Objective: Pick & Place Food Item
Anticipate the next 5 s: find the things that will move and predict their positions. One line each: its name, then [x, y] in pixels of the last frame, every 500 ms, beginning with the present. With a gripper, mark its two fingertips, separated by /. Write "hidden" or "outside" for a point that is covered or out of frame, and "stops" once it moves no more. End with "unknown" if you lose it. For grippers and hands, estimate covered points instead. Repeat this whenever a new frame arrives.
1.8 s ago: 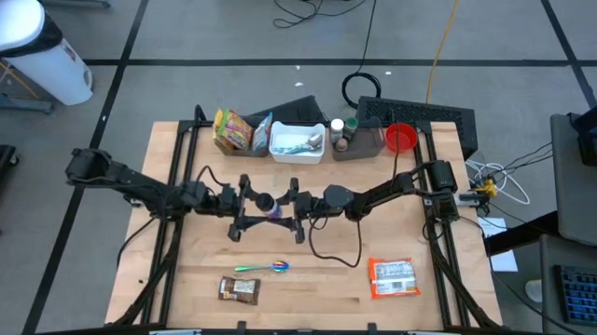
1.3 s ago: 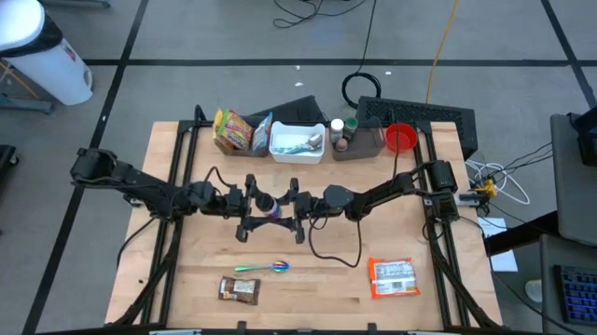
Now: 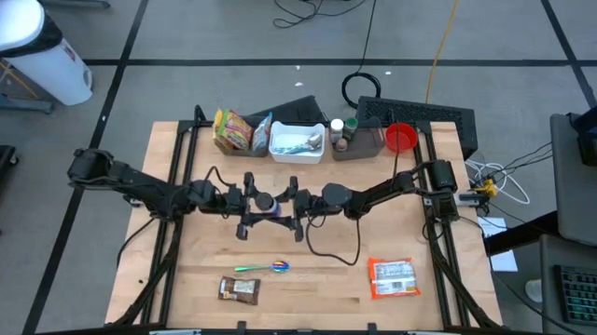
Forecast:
purple spice bottle with black cap: [267, 203] [267, 198] [268, 193] [275, 192] [282, 191] [287, 189] [288, 188] [289, 187] [312, 169] [331, 156] [349, 144]
robot's left gripper: [278, 200]/[277, 214] [274, 195]/[274, 208] [273, 191]/[274, 203] [280, 186]/[281, 198] [288, 188]/[288, 200] [288, 187]/[288, 199] [287, 184]/[288, 196] [289, 177]/[290, 197] [270, 170]/[271, 190] [256, 179]/[256, 197] [257, 186]/[255, 203]
robot's right gripper: [267, 220]/[266, 205] [271, 218]/[271, 196] [282, 196]/[282, 174] [278, 193]/[276, 172] [281, 196]/[279, 176] [282, 194]/[280, 177] [282, 192]/[281, 179] [283, 192]/[282, 180] [297, 178]/[297, 165] [333, 134]/[338, 123] [353, 128]/[359, 120]

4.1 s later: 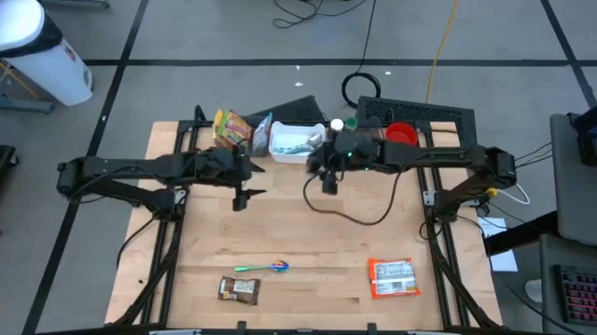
purple spice bottle with black cap: [317, 165] [335, 153] [352, 142] [367, 133] [367, 132] stops
robot's left gripper: [265, 171]/[267, 190] [256, 182]/[255, 200] [257, 185]/[255, 202] [257, 183]/[256, 200] [257, 182]/[256, 198] [257, 182]/[256, 199] [257, 182]/[256, 198] [257, 182]/[256, 198] [257, 183]/[256, 199] [257, 183]/[256, 199] [256, 174]/[257, 190]
robot's right gripper: [305, 171]/[307, 158] [339, 130]/[345, 119] [355, 128]/[362, 120] [360, 125]/[368, 118] [358, 126]/[365, 120] [360, 123]/[368, 117] [360, 123]/[367, 117] [360, 123]/[367, 117] [358, 124]/[367, 117] [360, 121]/[369, 113] [349, 125]/[357, 117]

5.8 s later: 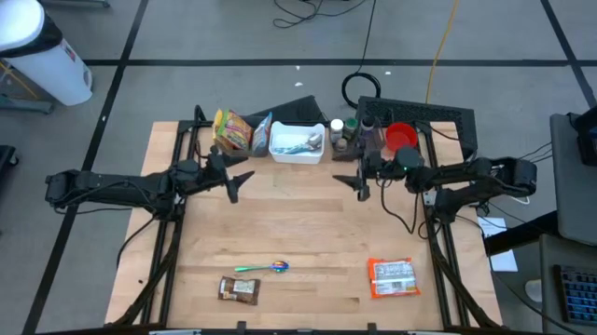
robot's left gripper: [249, 158]/[255, 171] [255, 171]/[257, 186] [256, 220]/[255, 232] [256, 249]/[256, 261] [254, 254]/[255, 265] [255, 252]/[256, 263] [258, 262]/[258, 272] [255, 263]/[255, 272] [254, 263]/[254, 269] [254, 266]/[254, 267] [258, 257]/[258, 258]
robot's right gripper: [333, 174]/[332, 158] [332, 176]/[331, 159] [320, 190]/[318, 176] [309, 209]/[308, 194] [305, 203]/[305, 188] [304, 206]/[304, 192] [305, 223]/[305, 209] [307, 229]/[307, 214] stops

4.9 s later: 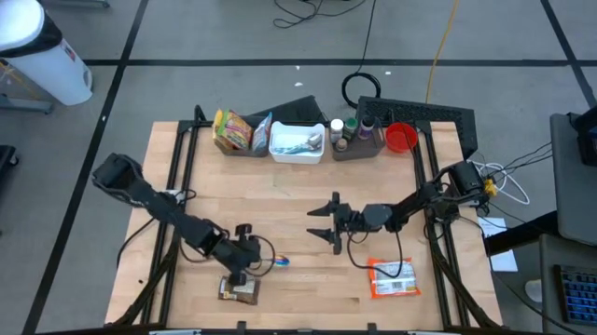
iridescent metal spoon: [264, 261] [270, 250] [272, 251] [275, 249] [278, 243] [279, 239] [278, 238] [279, 234] [279, 230] [279, 227] [279, 224]
robot's left gripper: [258, 261]/[258, 262] [263, 250]/[263, 252] [267, 249]/[266, 250] [270, 248]/[270, 248] [274, 242]/[274, 243] [273, 240]/[273, 240] [271, 237]/[271, 237] [272, 235]/[272, 235] [273, 234]/[272, 235] [275, 231]/[274, 237] [278, 210]/[277, 225]
robot's right gripper: [307, 230]/[307, 215] [297, 248]/[298, 231] [294, 251]/[295, 234] [293, 253]/[293, 236] [292, 256]/[292, 239] [290, 253]/[290, 236] [290, 247]/[290, 240] [291, 236]/[292, 235] [292, 233]/[292, 233] [292, 235]/[292, 235] [293, 221]/[293, 221]

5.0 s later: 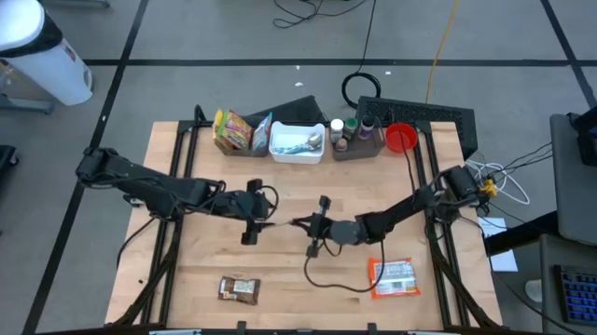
iridescent metal spoon: [279, 224] [270, 213] [268, 211] [268, 210] [268, 209] [267, 203] [266, 195] [274, 177] [288, 151] [298, 139] [298, 142]
robot's left gripper: [278, 210]/[277, 225] [271, 207]/[271, 221] [269, 201]/[269, 212] [271, 201]/[271, 210] [268, 199]/[268, 207] [268, 203]/[268, 205] [266, 199]/[266, 200] [267, 167]/[267, 168] [289, 132]/[289, 133] [303, 134]/[303, 135] [299, 138]/[299, 139]
robot's right gripper: [293, 221]/[293, 221] [286, 206]/[286, 206] [284, 205]/[284, 205] [284, 203]/[284, 203] [284, 203]/[284, 203] [284, 203]/[284, 203] [284, 203]/[284, 203] [290, 210]/[291, 202] [308, 204]/[311, 195] [301, 198]/[304, 188] [301, 197]/[303, 188]

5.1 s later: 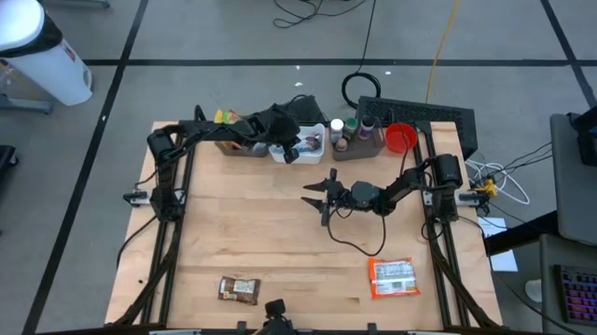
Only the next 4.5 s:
robot's left gripper: [299, 140]/[299, 140] [297, 140]/[297, 141] [296, 137]/[298, 141] [295, 127]/[299, 135] [280, 144]/[282, 152] [254, 206]/[250, 215] [226, 241]/[217, 250] [235, 249]/[228, 258] [232, 261]/[226, 269] [228, 270]/[225, 279]
robot's right gripper: [301, 197]/[303, 188] [301, 197]/[303, 188] [301, 197]/[303, 188] [301, 198]/[303, 189] [302, 198]/[304, 188] [301, 198]/[304, 189] [301, 220]/[302, 211] [291, 249]/[293, 239] [281, 250]/[282, 240] [281, 254]/[281, 244]

